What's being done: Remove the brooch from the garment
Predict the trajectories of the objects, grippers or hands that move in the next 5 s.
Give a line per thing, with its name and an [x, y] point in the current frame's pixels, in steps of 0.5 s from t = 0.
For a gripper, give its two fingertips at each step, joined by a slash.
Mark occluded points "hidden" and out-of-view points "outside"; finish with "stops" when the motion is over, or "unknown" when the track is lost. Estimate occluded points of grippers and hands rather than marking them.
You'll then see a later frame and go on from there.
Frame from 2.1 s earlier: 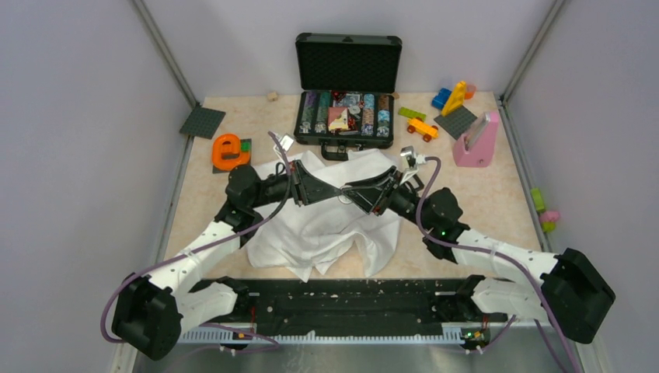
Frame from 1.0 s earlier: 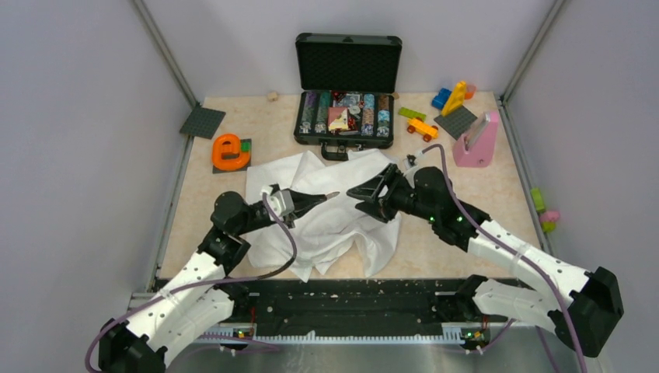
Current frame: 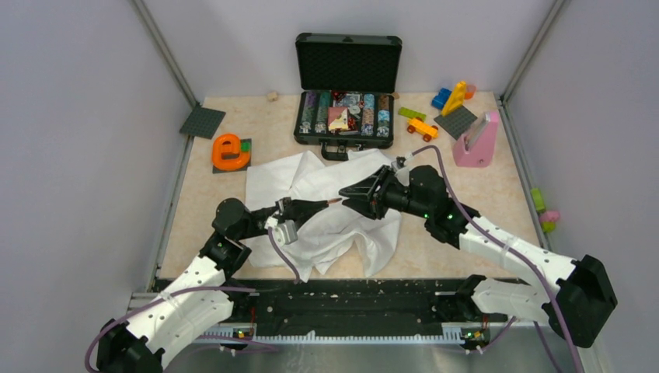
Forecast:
white garment: [323, 212] [323, 212] [323, 212] [323, 212] [323, 212] [323, 212] [311, 203] [298, 196] [286, 192] [281, 190] [281, 190]
round shiny brooch: [335, 201] [334, 201] [335, 199] [367, 199] [403, 201] [409, 203] [404, 208] [395, 211] [385, 215] [377, 214] [370, 214]
robot's left gripper: [328, 204]/[328, 204] [329, 205]/[329, 205] [330, 202]/[332, 212] [323, 195]/[333, 229] [345, 220]/[355, 232] [345, 220]/[364, 237] [323, 209]/[323, 209] [267, 179]/[267, 179] [240, 184]/[261, 171] [294, 179]/[316, 191] [341, 203]/[348, 235]
robot's right gripper: [340, 192]/[342, 201] [339, 194]/[340, 198] [340, 194]/[340, 195] [372, 193]/[372, 194] [413, 195]/[414, 195] [417, 199]/[417, 199] [412, 202]/[413, 202] [401, 207]/[402, 207] [388, 213]/[388, 213] [384, 203]/[384, 203] [376, 206]/[376, 206]

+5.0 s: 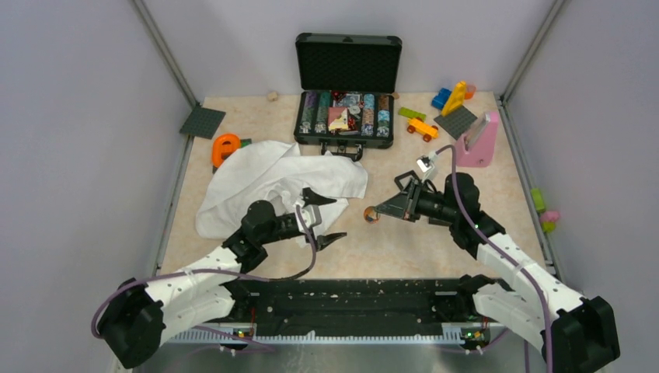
round shiny brooch: [371, 214] [363, 214] [357, 215] [355, 216] [355, 216] [354, 217] [353, 216] [345, 219] [341, 221] stops
robot's left gripper: [338, 202]/[347, 233] [352, 202]/[358, 234] [355, 201]/[360, 231] [357, 204]/[361, 229] [358, 208]/[361, 230] [359, 208]/[361, 229] [358, 208]/[360, 226] [348, 209]/[352, 224] [343, 215]/[348, 229] stops
robot's right gripper: [376, 207]/[377, 207] [368, 207]/[369, 207] [363, 208]/[363, 208] [361, 209]/[361, 209] [360, 209]/[360, 209] [359, 210]/[359, 210] [358, 209]/[360, 209] [375, 197]/[391, 195] [398, 186]/[425, 185] [400, 172]/[425, 173] [391, 178]/[416, 177]

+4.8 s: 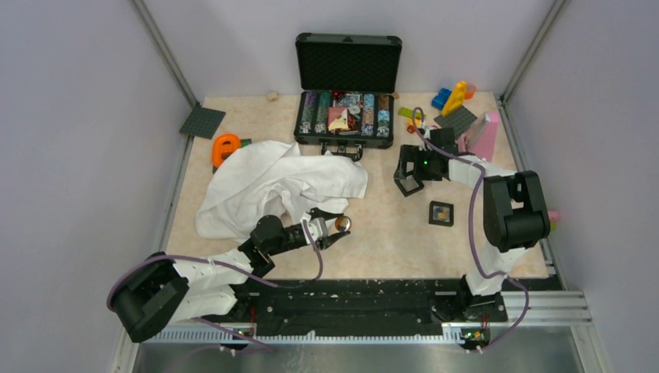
round shiny brooch: [343, 224] [342, 224] [342, 224] [342, 224] [343, 225] [345, 227] [349, 230] [351, 231] stops
black square display box: [410, 183] [407, 183] [405, 184] [403, 185] [392, 201] [377, 221] [370, 227] [368, 229] [365, 233] [362, 235] [359, 233]
robot's right gripper: [394, 176]/[418, 177] [391, 177]/[417, 173] [390, 183]/[415, 178] [390, 183]/[410, 179] [381, 188]/[400, 188] [370, 211]/[382, 216] [365, 216]/[376, 221] [364, 215]/[375, 218] [362, 215]/[371, 220] [361, 217]/[368, 224] [360, 216]/[366, 225]

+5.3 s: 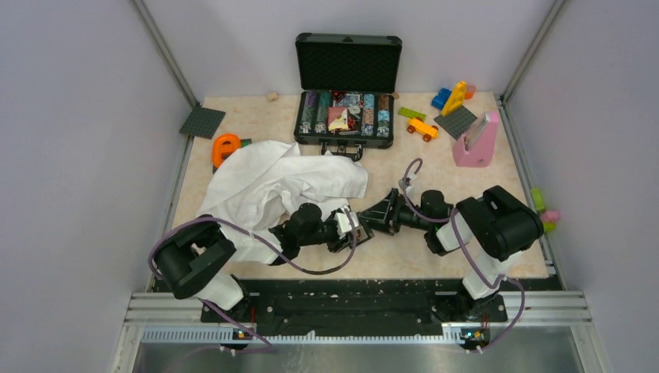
round shiny brooch: [355, 234] [355, 236] [355, 236] [355, 236] [355, 236] [355, 236] [355, 236] [358, 234] [369, 220] [392, 202] [420, 191]
black square display box: [357, 234] [356, 236] [356, 236] [356, 236] [356, 236] [356, 236] [356, 236] [358, 234] [369, 220] [392, 202] [420, 191]
robot's left gripper: [355, 227]/[359, 240] [357, 225]/[361, 238] [357, 224]/[361, 237] [356, 225]/[360, 238] [355, 226]/[359, 239] [355, 227]/[359, 241] [354, 222]/[362, 249] [350, 216]/[359, 245] [331, 198]/[349, 225] [320, 193]/[341, 216] [312, 191]/[336, 211]
robot's right gripper: [359, 215]/[364, 223] [358, 216]/[362, 224] [358, 216]/[362, 224] [358, 216]/[362, 224] [358, 217]/[362, 225] [358, 217]/[362, 226] [358, 218]/[363, 226] [357, 217]/[363, 226] [364, 207]/[373, 214] [385, 190]/[401, 195] [413, 182]/[433, 186]

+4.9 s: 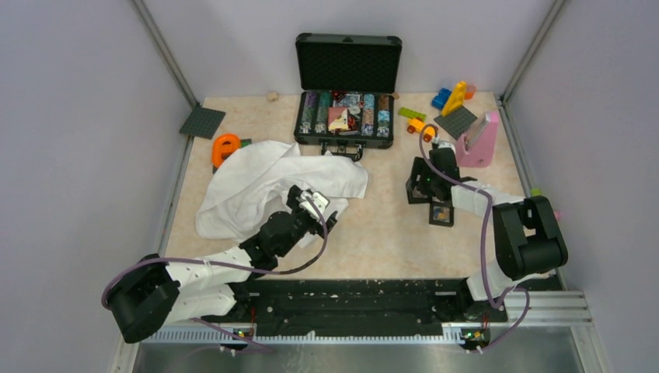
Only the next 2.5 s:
round shiny brooch: [418, 192] [430, 183] stops
black square display box: [418, 192] [430, 183] stops
robot's left gripper: [312, 191]/[336, 211] [311, 191]/[335, 211] [311, 192]/[335, 211] [278, 182]/[306, 190] [225, 185]/[254, 178] [220, 186]/[247, 180]
robot's right gripper: [410, 184]/[429, 188] [420, 171]/[443, 176] [419, 173]/[444, 178] [437, 169]/[464, 175] [444, 178]/[473, 182] [442, 182]/[471, 185]

